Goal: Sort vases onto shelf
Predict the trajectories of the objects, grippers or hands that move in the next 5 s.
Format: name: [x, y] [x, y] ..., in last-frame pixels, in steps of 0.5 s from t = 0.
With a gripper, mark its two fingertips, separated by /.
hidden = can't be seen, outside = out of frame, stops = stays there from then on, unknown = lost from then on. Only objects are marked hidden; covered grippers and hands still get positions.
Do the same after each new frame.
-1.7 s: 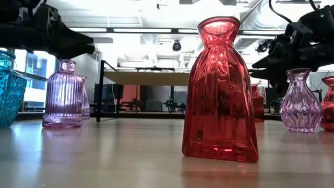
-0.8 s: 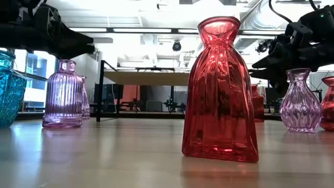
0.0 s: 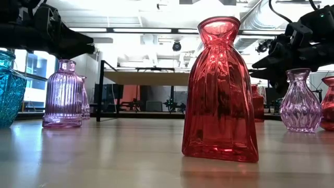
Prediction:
purple ribbed bottle vase: [63, 95] [63, 95] [63, 95] [63, 95] [63, 95] [63, 95] [63, 95] [63, 95] [67, 95] stops
robot's left gripper: [95, 48]/[94, 42] [95, 49]/[94, 43] [95, 44]/[94, 36] [89, 33]/[88, 25] [74, 44]/[74, 31] [64, 49]/[63, 36] [69, 57]/[66, 46] [69, 65]/[66, 57] [75, 72]/[72, 67] [77, 71]/[77, 71] [77, 71]/[76, 71]

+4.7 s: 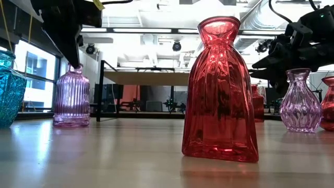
purple ribbed bottle vase: [72, 96] [68, 95] [82, 64] [109, 40] [121, 35] [129, 34] [130, 51] [128, 59] stops
robot's left gripper: [77, 71]/[77, 71] [75, 65]/[75, 65] [84, 33]/[84, 33] [107, 13]/[107, 13] [116, 8]/[116, 8] [123, 18]/[123, 18] [126, 35]/[126, 35] [125, 43]/[125, 43] [125, 45]/[125, 45] stops

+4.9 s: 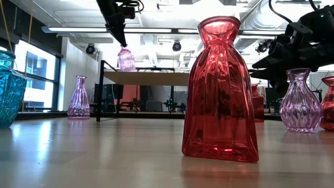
robot's left gripper: [125, 46]/[125, 46] [126, 46]/[126, 46] [129, 48]/[129, 48] [129, 48]/[130, 48] [130, 45]/[131, 44] [135, 33]/[136, 32] [144, 15]/[145, 12] outside outside stops
robot's right gripper: [252, 68]/[251, 75] [252, 68]/[251, 75] [252, 68]/[251, 75] [252, 68]/[251, 75] [252, 68]/[251, 75] [252, 68]/[251, 75] [252, 68]/[251, 75] [250, 68]/[249, 74] [247, 68]/[248, 76] [247, 19]/[245, 28] [227, 8]/[228, 17]

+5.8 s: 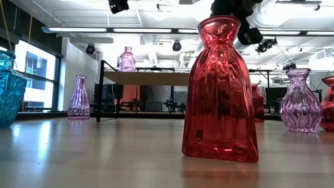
robot's left gripper: [125, 9]/[124, 3] outside outside outside outside outside outside outside outside outside outside
robot's right gripper: [210, 38]/[215, 45] [209, 57]/[216, 63] [208, 64]/[215, 70] [207, 71]/[214, 76] [209, 70]/[209, 70] [196, 35]/[196, 35] [202, 12]/[202, 12] [215, 34]/[215, 34] [209, 48]/[209, 48] stops

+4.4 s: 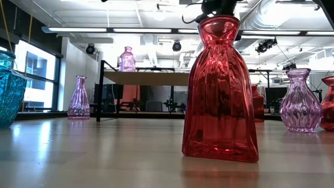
robot's left gripper: outside outside outside outside outside outside outside [99, 9]/[98, 4] [95, 8]/[93, 2] stops
robot's right gripper: [209, 50]/[209, 50] [207, 50]/[208, 50] [208, 50]/[208, 51] [207, 50]/[209, 51] [208, 51]/[210, 52] [208, 50]/[210, 51] [212, 35]/[214, 37] [206, 27]/[208, 29] [218, 12]/[221, 14] [230, 4]/[232, 5] [236, 10]/[240, 12]

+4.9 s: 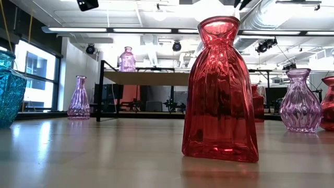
red ribbed bottle vase: [254, 104] [254, 104] [254, 104] [254, 104] [254, 104] [256, 104] [256, 102] [260, 80] [247, 56] [224, 43] [200, 39]
robot's right gripper: [235, 9]/[239, 11] [253, 30]/[257, 31] [261, 60]/[267, 61] [254, 80]/[260, 82] [252, 84]/[258, 86] [254, 89]/[257, 90] [256, 87]/[257, 87] [262, 67]/[262, 67] [260, 29]/[260, 29] [241, 17]/[241, 17] [205, 24]/[205, 24]

